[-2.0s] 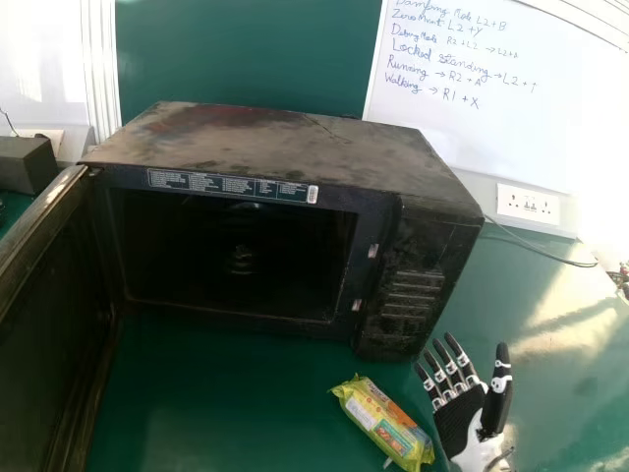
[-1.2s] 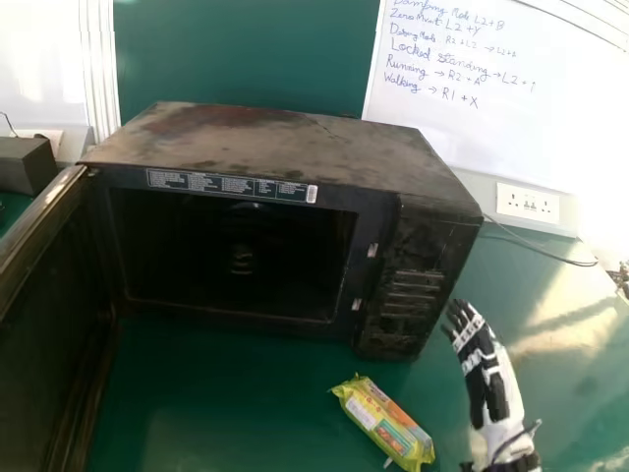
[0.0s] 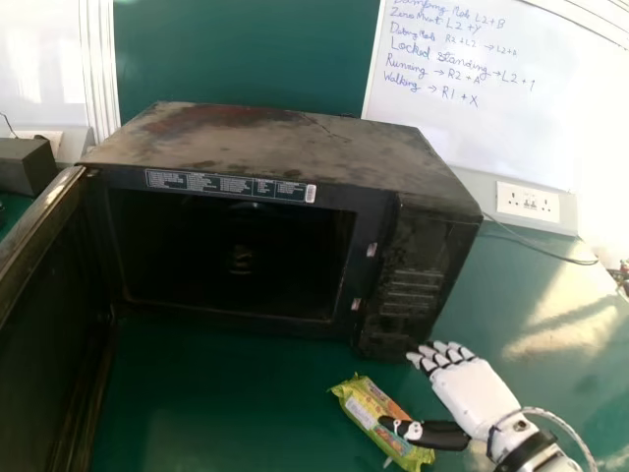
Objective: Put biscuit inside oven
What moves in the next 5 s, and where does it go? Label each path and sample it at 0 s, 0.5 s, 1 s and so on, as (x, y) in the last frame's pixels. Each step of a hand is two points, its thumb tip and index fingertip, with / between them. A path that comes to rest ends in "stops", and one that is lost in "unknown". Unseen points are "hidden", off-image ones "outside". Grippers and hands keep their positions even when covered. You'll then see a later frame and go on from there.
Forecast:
yellow-green biscuit packet: (383, 421) (381, 420) (377, 401) (371, 399) (372, 404) (373, 408) (374, 413) (372, 413) (369, 412) (362, 407) (360, 393)
right robot hand: (380, 420)/(407, 356) (379, 426)/(410, 370) (368, 414)/(400, 362) (358, 427)/(386, 373) (358, 419)/(385, 379) (358, 410)/(384, 384) (359, 402)/(383, 390) (352, 415)/(378, 382) (345, 428)/(372, 374) (340, 427)/(367, 376) (345, 413)/(365, 373)

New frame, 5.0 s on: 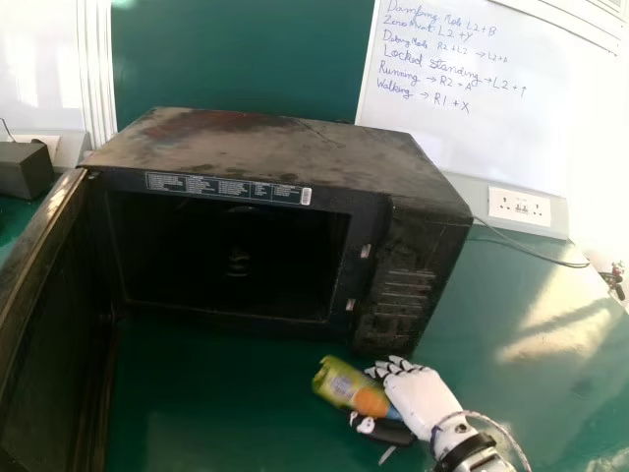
yellow-green biscuit packet: (360, 393) (366, 389) (363, 393) (332, 391) (311, 380) (272, 360) (246, 337) (237, 321) (233, 310) (229, 299) (234, 287)
right robot hand: (345, 413)/(365, 373) (348, 392)/(378, 372) (343, 394)/(375, 374) (324, 384)/(352, 371) (307, 367)/(335, 363) (267, 347)/(296, 341) (232, 326)/(261, 319) (220, 312)/(250, 302) (214, 300)/(244, 292) (208, 288)/(238, 281) (212, 274)/(243, 269)

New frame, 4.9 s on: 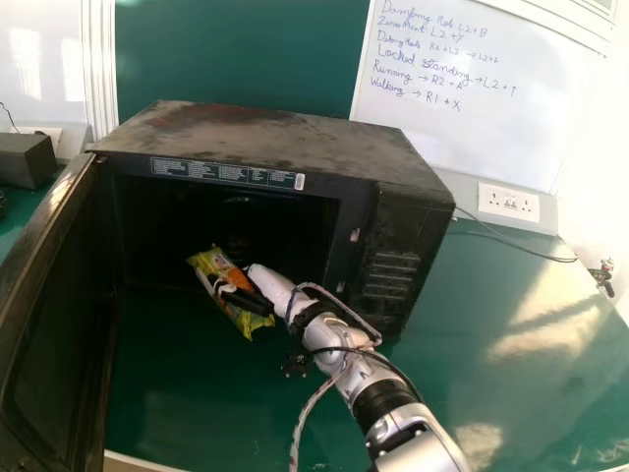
yellow-green biscuit packet: (231, 290) (244, 276) (252, 271) (256, 272) (255, 265) (253, 256) (245, 256) (242, 267) (246, 268) stops
right robot hand: (208, 276)/(240, 272) (226, 263)/(258, 255) (237, 260)/(270, 248) (242, 260)/(274, 250) (241, 253)/(272, 244) (232, 242)/(263, 235) (223, 243)/(255, 236) (218, 259)/(251, 246) (222, 261)/(255, 247) (228, 261)/(254, 239) (231, 261)/(255, 238)

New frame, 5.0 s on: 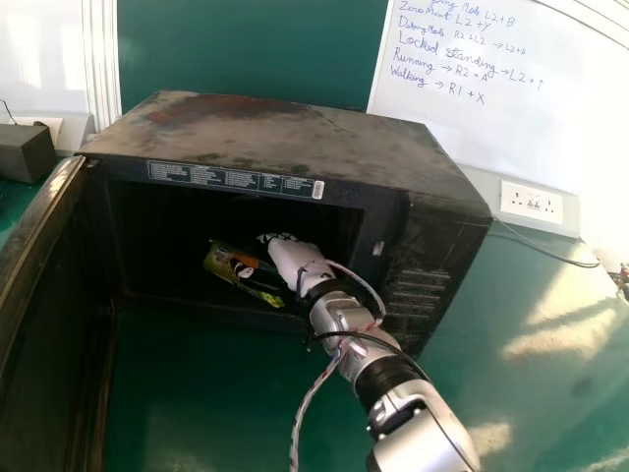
black microwave oven door: (53, 346) (53, 346) (53, 346) (53, 346) (53, 346) (53, 346) (53, 346) (64, 356) (88, 361) (113, 364) (128, 360)
right robot hand: (231, 261)/(255, 238) (240, 278)/(261, 239) (250, 295)/(266, 241) (274, 325)/(290, 253) (330, 330)/(332, 280) (408, 355)/(371, 324) (477, 371)/(425, 345) (500, 372)/(455, 356) (492, 376)/(455, 359) (482, 380)/(450, 361) (480, 380)/(449, 361)
left robot hand: outside outside outside outside outside outside outside outside outside (50, 470)/(67, 407) (80, 470)/(98, 396)

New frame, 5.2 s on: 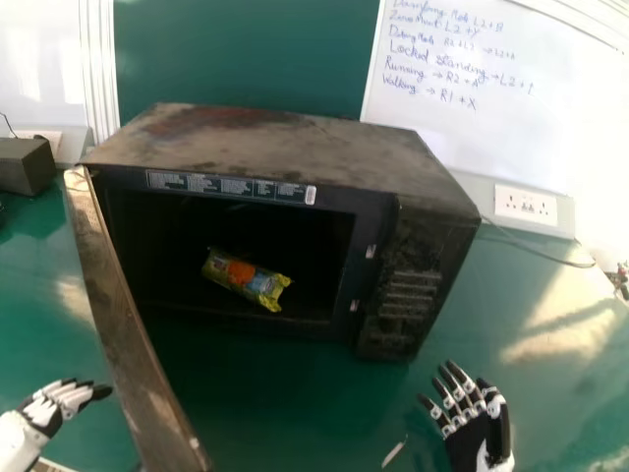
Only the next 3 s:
black microwave oven door: (134, 359) (165, 344) (205, 316) (230, 284) (232, 262) stops
left robot hand: (93, 470)/(111, 390) (124, 468)/(134, 348) (156, 437)/(171, 321) (200, 419)/(221, 316) (242, 393)/(264, 303) (208, 405)/(234, 305) (166, 423)/(197, 311)

